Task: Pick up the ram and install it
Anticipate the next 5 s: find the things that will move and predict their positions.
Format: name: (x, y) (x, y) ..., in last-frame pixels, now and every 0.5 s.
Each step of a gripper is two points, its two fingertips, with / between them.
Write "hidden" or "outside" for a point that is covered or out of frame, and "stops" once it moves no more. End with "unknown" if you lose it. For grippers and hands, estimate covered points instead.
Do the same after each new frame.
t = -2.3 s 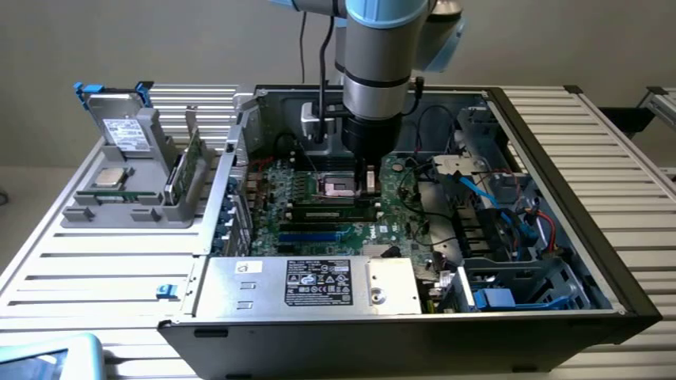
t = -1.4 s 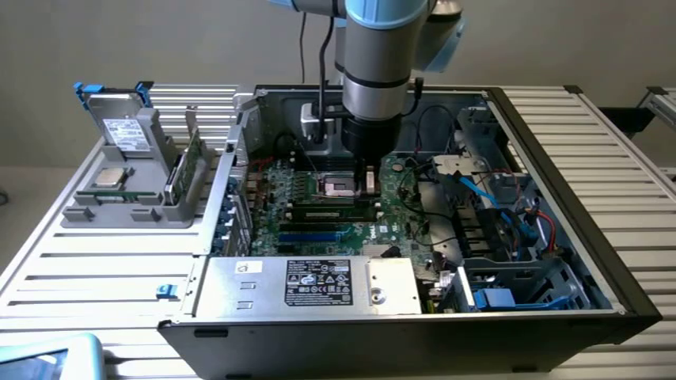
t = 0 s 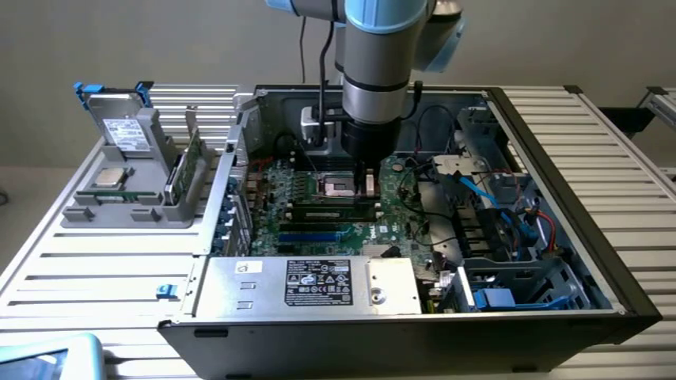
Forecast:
gripper: (361, 207)/(361, 208) (361, 208)/(361, 208) (360, 204)/(360, 204) (353, 203)/(353, 203) (340, 203)/(340, 203) (335, 203)/(335, 204) stops

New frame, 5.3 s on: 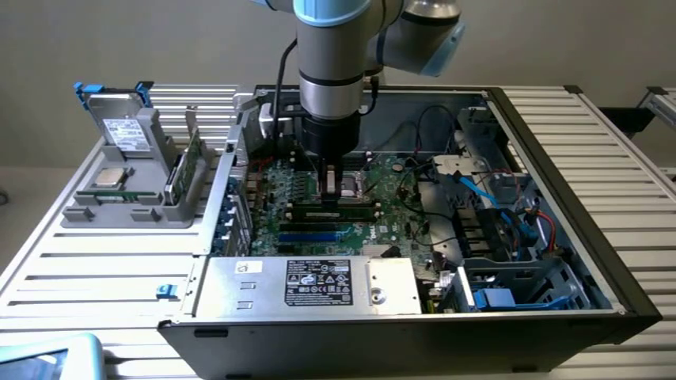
gripper: (330, 205)/(330, 206) (330, 205)/(330, 205) (330, 205)/(330, 205) (330, 205)/(330, 206) (330, 205)/(330, 206) (330, 206)/(330, 206) (330, 207)/(330, 208) (330, 203)/(330, 203) (333, 197)/(333, 198) (342, 197)/(342, 198) (343, 197)/(343, 197)

